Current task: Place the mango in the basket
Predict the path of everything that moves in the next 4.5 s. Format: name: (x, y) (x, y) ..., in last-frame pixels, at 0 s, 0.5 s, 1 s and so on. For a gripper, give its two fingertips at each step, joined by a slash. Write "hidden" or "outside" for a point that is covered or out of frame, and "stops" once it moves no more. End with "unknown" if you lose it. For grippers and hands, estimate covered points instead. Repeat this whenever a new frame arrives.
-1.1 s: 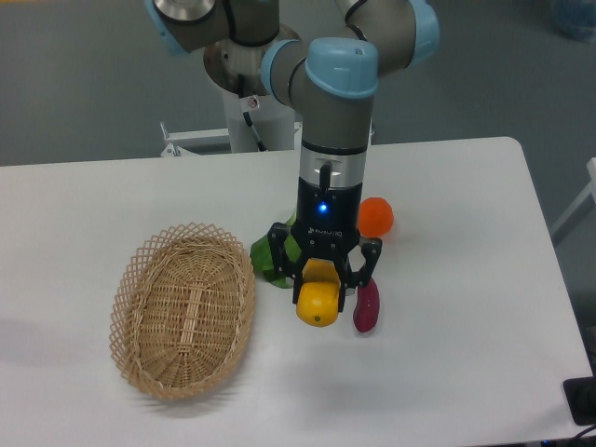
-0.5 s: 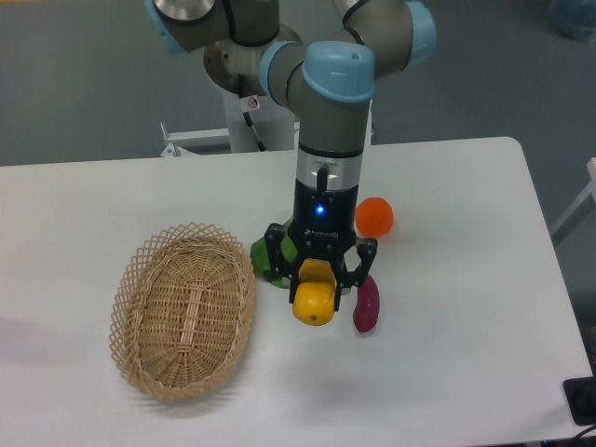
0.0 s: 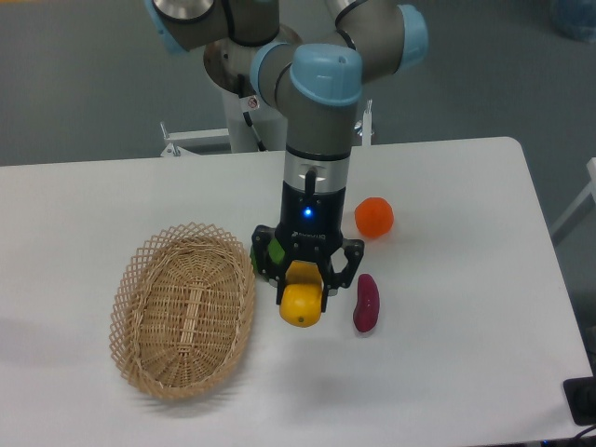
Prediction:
yellow mango: (302, 292) (259, 292) (209, 304) (185, 312) (176, 309) (173, 311) stops
gripper: (317, 308)/(286, 302) (275, 302)/(244, 298) (216, 323)/(188, 318) (195, 329)/(172, 320) (181, 327)/(159, 317) (192, 330)/(148, 310) (232, 340)/(183, 325) (332, 314)/(278, 300) (417, 253)/(363, 231) (439, 236)/(384, 212)

